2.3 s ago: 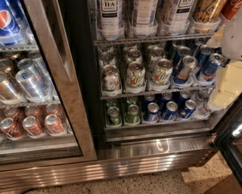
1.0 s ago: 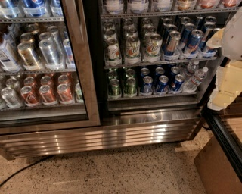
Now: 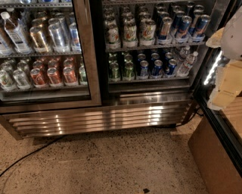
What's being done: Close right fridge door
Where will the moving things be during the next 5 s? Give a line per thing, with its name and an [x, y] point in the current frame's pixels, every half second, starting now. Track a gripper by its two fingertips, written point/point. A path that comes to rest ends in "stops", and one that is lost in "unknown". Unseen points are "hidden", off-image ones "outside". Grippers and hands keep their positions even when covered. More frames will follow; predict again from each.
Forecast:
steel-framed glass fridge door: [225, 91] [212, 80] [200, 68] [191, 61] stops
robot gripper: [206, 44]/[208, 106] [206, 44]/[208, 106] [206, 44]/[208, 106] [218, 41]/[221, 105] outside outside outside outside outside outside outside

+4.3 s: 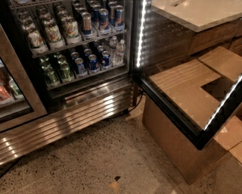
steel-framed glass fridge door: [191, 61] [191, 61] [191, 61] [191, 61] [192, 61] [191, 61] [191, 61] [190, 58] [168, 52] [140, 51] [131, 51]
robot gripper: outside outside outside [208, 60]/[208, 64] [199, 62]/[199, 66] [194, 58]/[194, 62] [216, 45]/[217, 75] [240, 34]/[240, 89] [239, 34]/[240, 89] [240, 34]/[240, 89] [235, 30]/[240, 89]

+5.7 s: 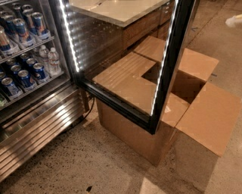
robot gripper: [226, 23]/[240, 89] [221, 19]/[229, 90] [220, 18]/[223, 83] [204, 25]/[207, 71] [188, 31]/[190, 59] [170, 33]/[171, 49] [152, 34]/[153, 38] [137, 22]/[138, 26] [123, 11]/[124, 15] [132, 5]/[133, 10] [148, 7]/[150, 13]

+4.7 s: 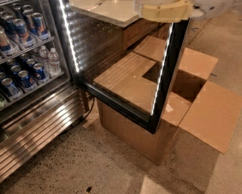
robot gripper: [135, 3]/[136, 9] [155, 8]/[157, 16] [163, 11]/[165, 20] [165, 12]/[166, 21] [179, 11]/[182, 84] [205, 26]/[208, 151] [240, 73]/[240, 167] [235, 67]/[237, 152] [230, 61]/[231, 138] [220, 44]/[219, 111] [208, 30]/[209, 89]

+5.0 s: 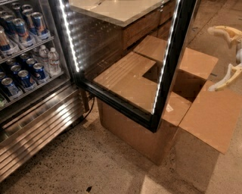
steel-framed glass fridge door: [132, 50] [132, 50] [133, 50] [131, 51] [130, 52] [129, 53] [128, 53] [126, 55] [124, 57] [120, 60] [119, 60]
robot gripper: [208, 30]/[209, 89] [196, 23]/[199, 78] [192, 22]/[195, 77] [183, 22]/[188, 74] [174, 25]/[176, 68] [171, 27]/[173, 65] [171, 26]/[173, 65] [163, 30]/[175, 75] [155, 33]/[171, 80] [146, 35]/[164, 82] [121, 35]/[150, 84]

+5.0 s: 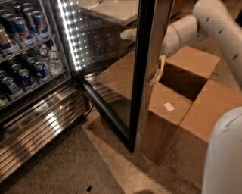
steel-framed glass fridge door: [119, 60] [115, 62] [112, 63] [108, 64] [105, 65] [101, 66] [103, 66] [98, 67] [97, 67] [86, 68] [60, 67]
robot gripper: [121, 35]/[150, 84] [114, 36]/[145, 86] [111, 39]/[141, 85] [110, 45]/[135, 82] [113, 55]/[128, 77] [115, 64]/[120, 72] [118, 69]/[119, 72] [111, 71]/[112, 75] [107, 73]/[108, 77] [100, 76]/[101, 80] [91, 79]/[92, 83]

